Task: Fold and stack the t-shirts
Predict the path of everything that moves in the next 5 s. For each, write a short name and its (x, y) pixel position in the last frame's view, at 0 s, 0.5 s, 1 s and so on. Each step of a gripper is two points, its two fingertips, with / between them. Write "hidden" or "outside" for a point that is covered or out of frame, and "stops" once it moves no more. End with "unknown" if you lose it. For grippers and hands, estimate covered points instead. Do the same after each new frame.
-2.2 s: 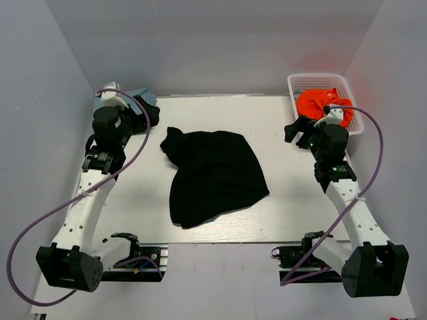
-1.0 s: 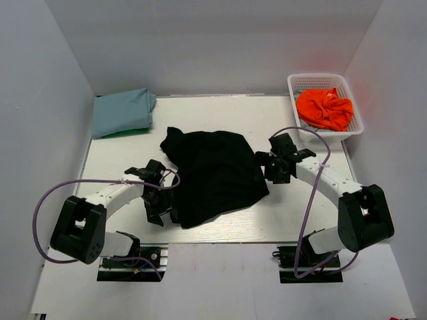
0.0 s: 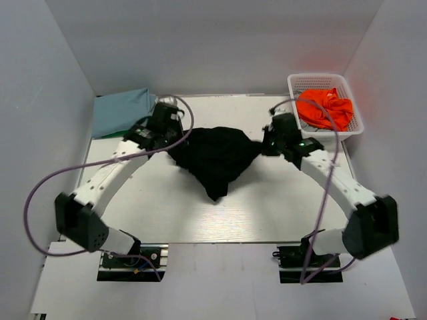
black t-shirt: (215, 156) (226, 116) (225, 120) (214, 152) (208, 183) (208, 183) (208, 182) (208, 179) (208, 175) stops
robot's left gripper: (186, 144)/(186, 144) (160, 61)/(160, 61) (128, 19)/(128, 19) (178, 97)/(197, 95) (162, 117)/(184, 112) (150, 180)/(169, 171) (161, 178)/(165, 176) (159, 172)/(159, 172) (157, 153)/(157, 153) (154, 136)/(164, 132) (164, 162)/(183, 156)
robot's right gripper: (261, 149)/(261, 149) (304, 67)/(304, 67) (353, 37)/(353, 37) (270, 103)/(275, 103) (245, 125)/(265, 123) (207, 175)/(220, 164) (211, 172)/(211, 172) (231, 113)/(231, 113) (245, 103)/(264, 104) (243, 118)/(262, 118) (239, 145)/(256, 147)

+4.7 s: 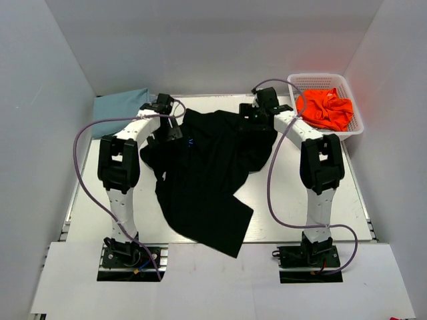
black t-shirt: (207, 175) (207, 175) (223, 168) (227, 167) (227, 167) (227, 166) (227, 157) (215, 142) (202, 118) (218, 137) (207, 164)
robot's left gripper: (158, 149)/(176, 143) (162, 168)/(182, 162) (155, 172)/(175, 166) (150, 168)/(170, 162) (154, 170)/(169, 163) (163, 163)/(164, 163) (165, 166)/(165, 166) (163, 128)/(163, 128) (150, 66)/(150, 66) (101, 38)/(101, 38) (60, 72)/(60, 72)
robot's right gripper: (239, 128)/(256, 128) (244, 149)/(261, 152) (262, 134)/(278, 141) (243, 134)/(261, 130) (210, 205)/(223, 189) (213, 231)/(222, 214) (222, 212)/(222, 212) (242, 160)/(242, 160) (276, 90)/(276, 90) (346, 61)/(346, 61) (363, 83)/(363, 83)

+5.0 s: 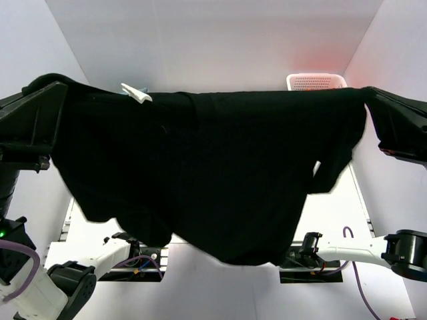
black t-shirt: (207, 164) (209, 158) (213, 151) (224, 136) (223, 137) (223, 137) (223, 137) (223, 137) (223, 138) (213, 145) (212, 149)
robot's left gripper: (59, 72)/(59, 72) (134, 42)/(134, 42) (182, 83)/(182, 83) (187, 78)/(201, 77) (183, 82)/(199, 79) (172, 166)/(189, 162) (172, 179)/(190, 178) (167, 169)/(183, 169) (169, 163)/(170, 163) (155, 195)/(157, 192) (146, 217)/(160, 199)
robot's right gripper: (363, 83)/(363, 83) (268, 74)/(268, 74) (272, 89)/(272, 89) (271, 73)/(280, 71) (246, 87)/(267, 82) (232, 175)/(249, 172) (237, 179)/(254, 180) (239, 178)/(256, 180) (242, 178)/(257, 180) (253, 183)/(253, 183) (260, 189)/(260, 189)

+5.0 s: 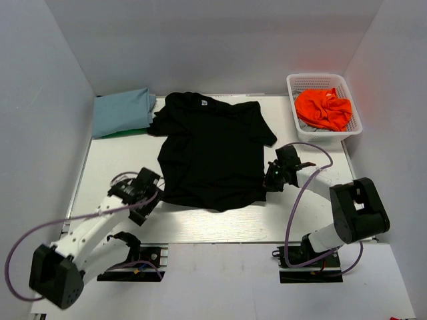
black t-shirt: (212, 149) (213, 152) (213, 152) (213, 152) (213, 152) (210, 156) (207, 159) stops
robot's left gripper: (146, 217)/(160, 199) (167, 195)/(186, 189) (176, 199)/(187, 198) (179, 196)/(189, 196) (177, 189)/(177, 189) (146, 203)/(146, 203) (131, 216)/(144, 199) (152, 208)/(170, 198) (169, 209)/(184, 202) (172, 209)/(173, 209) (163, 205)/(163, 205)
robot's right gripper: (260, 189)/(260, 189) (259, 180)/(265, 180) (249, 187)/(255, 186) (250, 188)/(256, 188) (255, 191)/(256, 191) (256, 190)/(256, 190) (256, 190)/(258, 191) (236, 196)/(245, 192) (207, 215)/(213, 207) (203, 212)/(204, 210) (210, 201)/(210, 201)

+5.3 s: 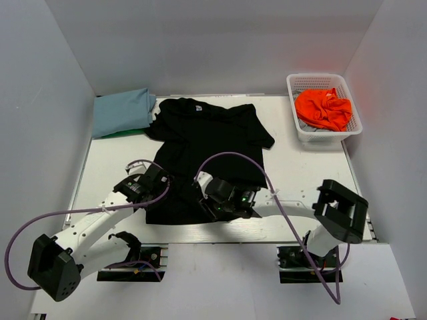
black t-shirt: (207, 161) (207, 161) (207, 161) (208, 161) (209, 161) (209, 161) (209, 161) (210, 162) (212, 166) (213, 171) (213, 171)
robot's left gripper: (154, 203)/(160, 200) (149, 206)/(161, 199) (152, 206)/(163, 200) (170, 201)/(182, 199) (184, 200)/(198, 201) (191, 198)/(201, 200) (194, 196)/(194, 196) (180, 204)/(180, 204) (151, 233)/(175, 231) (169, 203)/(192, 200) (168, 193)/(188, 187)
robot's right gripper: (205, 213)/(210, 206) (198, 211)/(202, 205) (203, 198)/(203, 198) (224, 182)/(224, 182) (221, 182)/(236, 176) (245, 182)/(265, 179) (247, 199)/(266, 196) (245, 194)/(264, 194) (260, 201)/(280, 205) (254, 194)/(274, 192) (252, 203)/(271, 207)

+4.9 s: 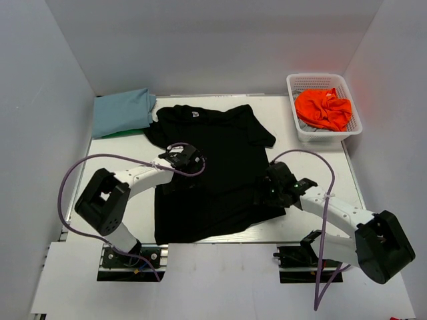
black t-shirt: (213, 171) (211, 173) (208, 175) (208, 174) (211, 171) (224, 163) (225, 163) (225, 163) (225, 164) (223, 166) (219, 171)
robot's left gripper: (173, 191)/(194, 187) (161, 190)/(181, 182) (151, 184)/(170, 176) (164, 193)/(183, 183) (161, 176)/(180, 169) (187, 127)/(205, 125) (172, 151)/(192, 147) (169, 217)/(187, 211) (179, 218)/(185, 217) (164, 215)/(164, 215) (145, 234)/(167, 228)
robot's right gripper: (253, 202)/(273, 204) (251, 223)/(269, 229) (245, 205)/(264, 205) (225, 138)/(244, 137) (243, 159)/(261, 159) (237, 208)/(255, 204) (245, 180)/(266, 180) (253, 180)/(273, 183) (256, 185)/(276, 190) (259, 190)/(279, 195) (262, 191)/(282, 196)

